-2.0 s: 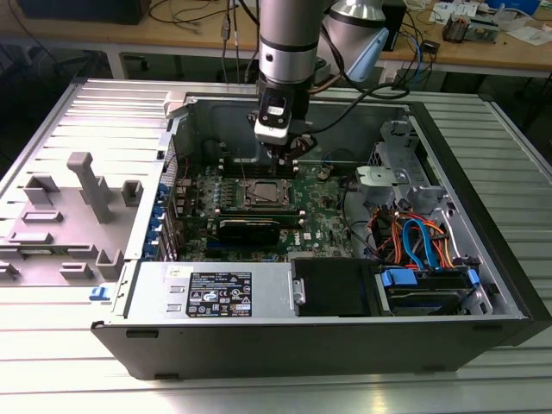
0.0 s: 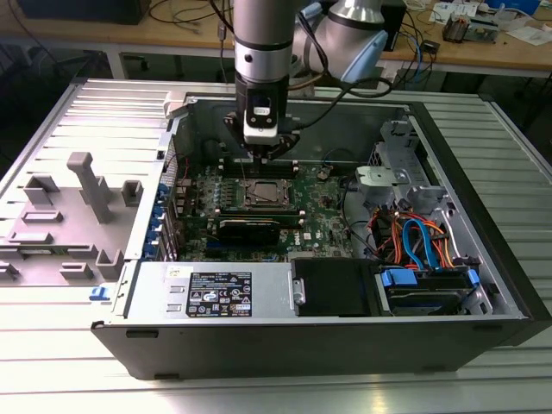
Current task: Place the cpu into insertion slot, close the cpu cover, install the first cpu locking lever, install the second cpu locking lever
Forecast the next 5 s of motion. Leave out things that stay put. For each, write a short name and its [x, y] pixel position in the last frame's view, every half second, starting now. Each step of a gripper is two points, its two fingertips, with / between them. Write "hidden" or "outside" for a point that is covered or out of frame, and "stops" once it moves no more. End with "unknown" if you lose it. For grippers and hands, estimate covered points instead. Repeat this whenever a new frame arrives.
gripper: [260, 170]/[260, 170] [253, 170]/[253, 170] [243, 170]/[243, 170] [239, 170]/[239, 169] [239, 170]/[239, 169] [239, 169]/[239, 169] [237, 169]/[237, 169] [233, 169]/[232, 169] stops

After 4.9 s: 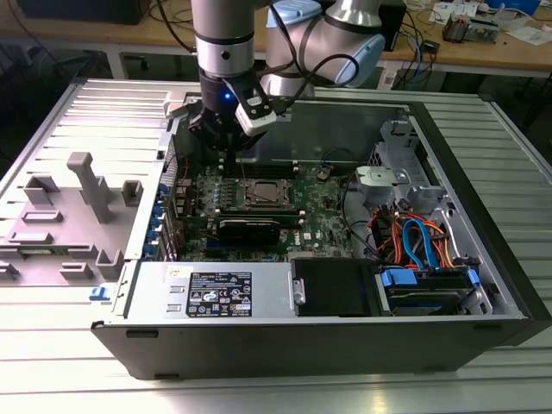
metal CPU locking lever: [242, 171] [242, 171] [242, 171] [242, 171] [243, 171] [244, 170] [245, 169] [248, 169] [252, 170] [257, 171] [260, 172]
gripper: [232, 166]/[232, 166] [232, 162]/[232, 162] [233, 158]/[232, 158] [233, 156]/[232, 156] [233, 156]/[232, 156] [234, 156]/[233, 156] [237, 156]/[237, 156] [242, 156]/[242, 156] [247, 157]/[247, 157] [251, 157]/[251, 157] [251, 158]/[251, 158]

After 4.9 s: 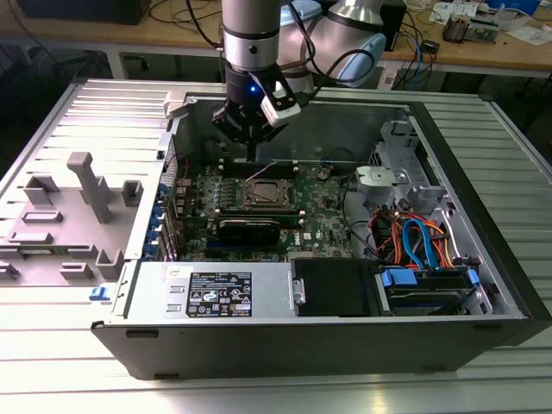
gripper: [251, 158]/[251, 158] [251, 158]/[251, 158] [253, 160]/[253, 160] [257, 163]/[257, 163] [258, 164]/[257, 164] [260, 164]/[260, 164] [263, 164]/[263, 164] [266, 164]/[266, 164] [269, 166]/[269, 166] [271, 168]/[271, 168] [272, 170]/[272, 170]

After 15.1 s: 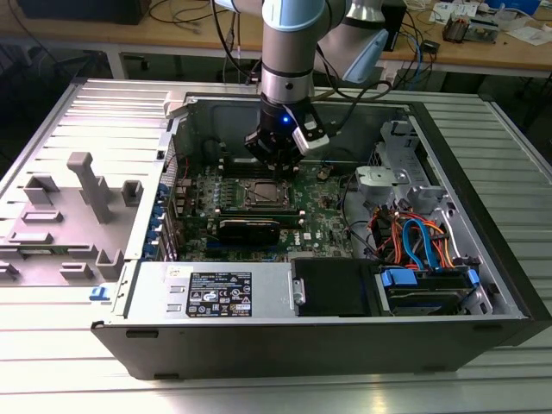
gripper: [277, 178]/[277, 178] [277, 178]/[277, 178] [278, 181]/[277, 181] [278, 183]/[277, 183] [282, 181]/[282, 181] [283, 182]/[283, 182] [284, 187]/[283, 187] [284, 192]/[284, 192] [284, 192]/[284, 192] [284, 193]/[284, 193] [285, 199]/[285, 199]

